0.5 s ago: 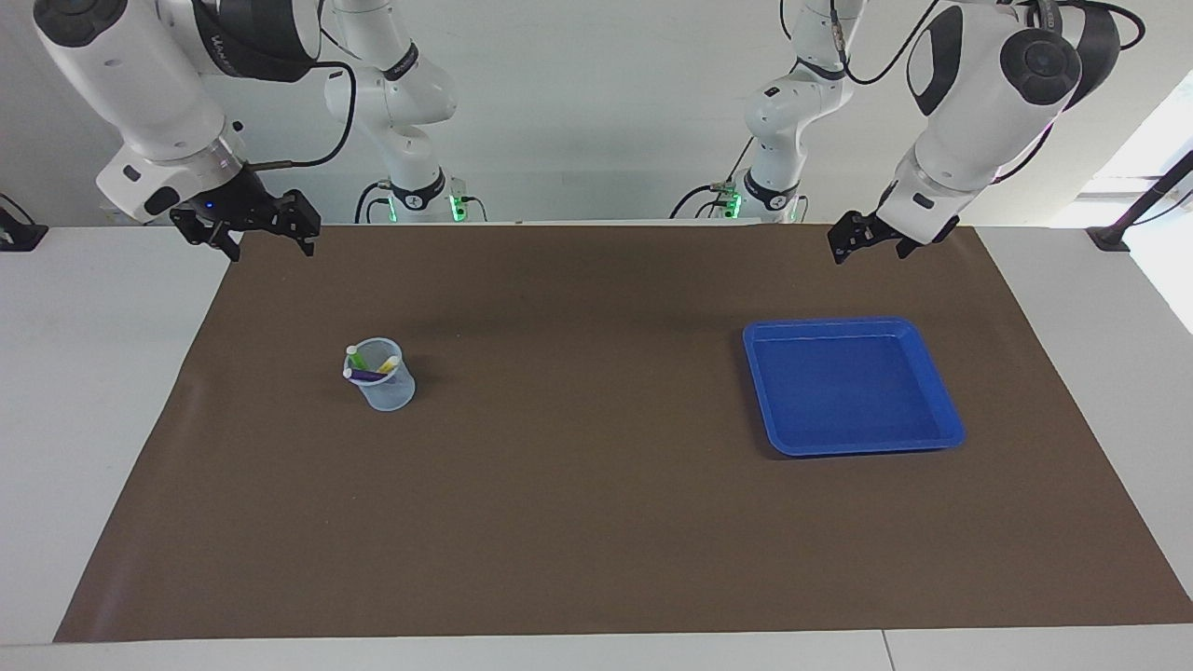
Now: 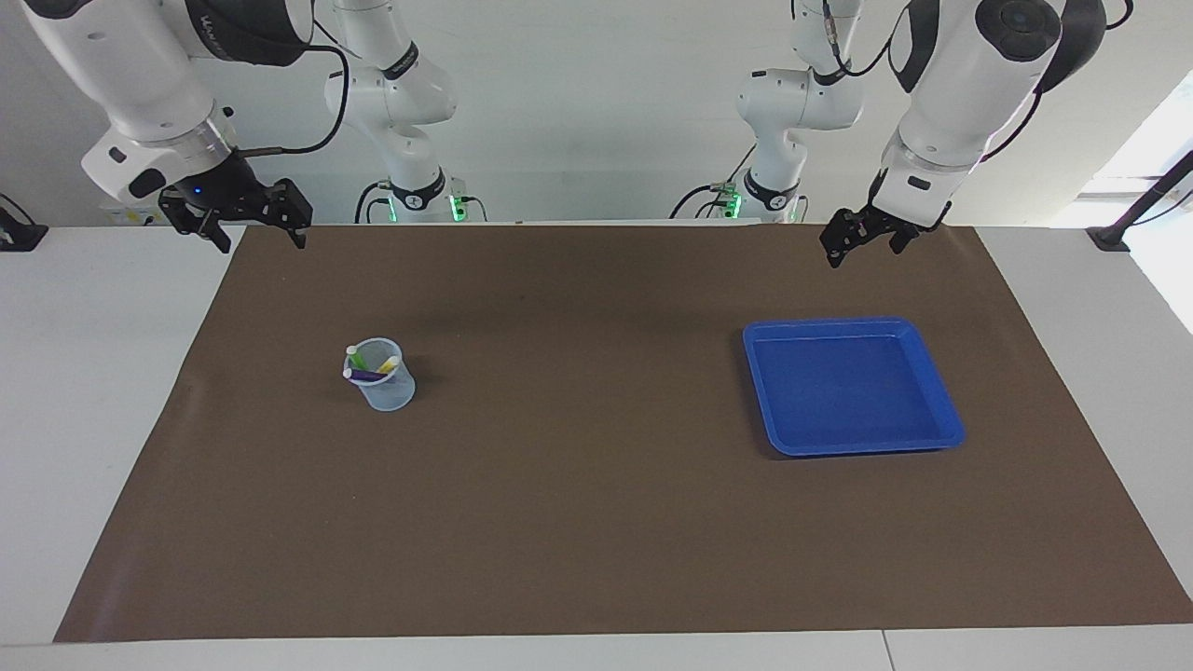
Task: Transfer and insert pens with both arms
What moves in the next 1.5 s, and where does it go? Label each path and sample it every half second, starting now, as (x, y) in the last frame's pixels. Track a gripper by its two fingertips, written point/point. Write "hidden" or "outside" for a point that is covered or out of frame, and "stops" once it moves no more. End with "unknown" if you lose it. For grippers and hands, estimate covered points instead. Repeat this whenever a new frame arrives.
robot's left gripper: (833, 264)/(890, 250) (852, 253)/(912, 248) stops

